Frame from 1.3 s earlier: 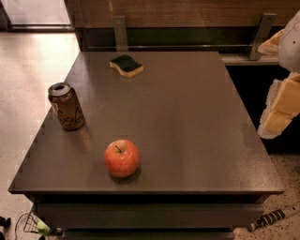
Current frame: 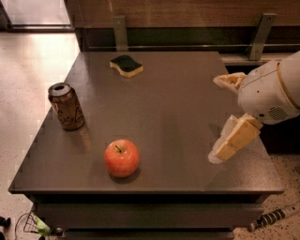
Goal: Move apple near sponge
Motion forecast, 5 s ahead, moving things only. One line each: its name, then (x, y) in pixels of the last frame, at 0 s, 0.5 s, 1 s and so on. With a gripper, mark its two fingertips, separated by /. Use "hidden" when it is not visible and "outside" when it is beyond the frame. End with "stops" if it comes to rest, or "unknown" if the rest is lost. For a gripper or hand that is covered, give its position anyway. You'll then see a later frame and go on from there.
red apple: (122, 158) (122, 158) (122, 158) (122, 158) (122, 158) (122, 158) (119, 160) (116, 162) (115, 163) (122, 135) (141, 94)
robot gripper: (214, 80)/(211, 160) (185, 92)/(180, 171) (168, 96)/(161, 175) (155, 99)/(146, 179) (141, 106)/(130, 187) (124, 117)/(113, 192) (112, 132)/(102, 187) (106, 143)/(99, 181) (104, 146)/(98, 180) (111, 120)/(107, 150) (132, 83)/(129, 104)

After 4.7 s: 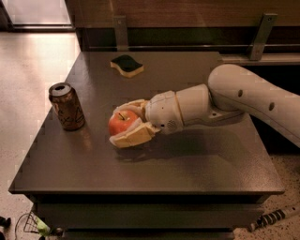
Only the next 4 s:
red apple: (124, 126) (144, 90) (152, 76) (156, 73) (158, 66) (159, 67) stops
robot gripper: (114, 112)/(110, 140) (135, 79)/(131, 99) (143, 67)/(139, 84) (148, 64)/(142, 78) (152, 57)/(144, 70) (153, 58)/(145, 70) stops

